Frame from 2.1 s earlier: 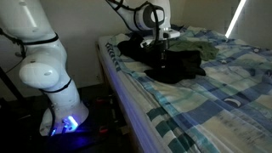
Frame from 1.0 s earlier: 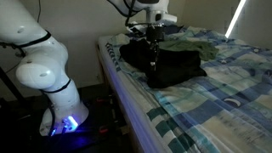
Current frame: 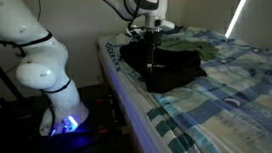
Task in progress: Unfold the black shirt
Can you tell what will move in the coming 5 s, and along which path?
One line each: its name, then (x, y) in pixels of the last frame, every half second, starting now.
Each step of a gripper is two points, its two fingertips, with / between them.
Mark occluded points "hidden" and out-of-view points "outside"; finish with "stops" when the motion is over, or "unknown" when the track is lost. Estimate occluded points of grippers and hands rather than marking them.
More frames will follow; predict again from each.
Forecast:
gripper: (149, 73)/(151, 72) (155, 62)/(154, 62) (164, 62)/(162, 59) (170, 63)/(167, 58) (174, 67)/(170, 61) (177, 65)/(175, 62) (182, 65)/(182, 65) (187, 66)/(187, 66) (188, 69)/(188, 68) (186, 73)/(186, 73) (196, 75)/(196, 75)

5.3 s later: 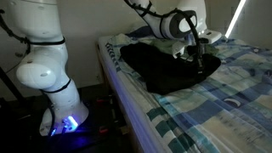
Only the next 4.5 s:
gripper: (200, 76)/(200, 75) (202, 79)/(201, 76) (203, 79)/(199, 73) (191, 80)/(188, 74) (180, 83)/(180, 78) (180, 81)/(180, 75) (178, 75)/(178, 71) (177, 72)/(177, 68) (182, 76)/(180, 69) (180, 76)/(179, 71)

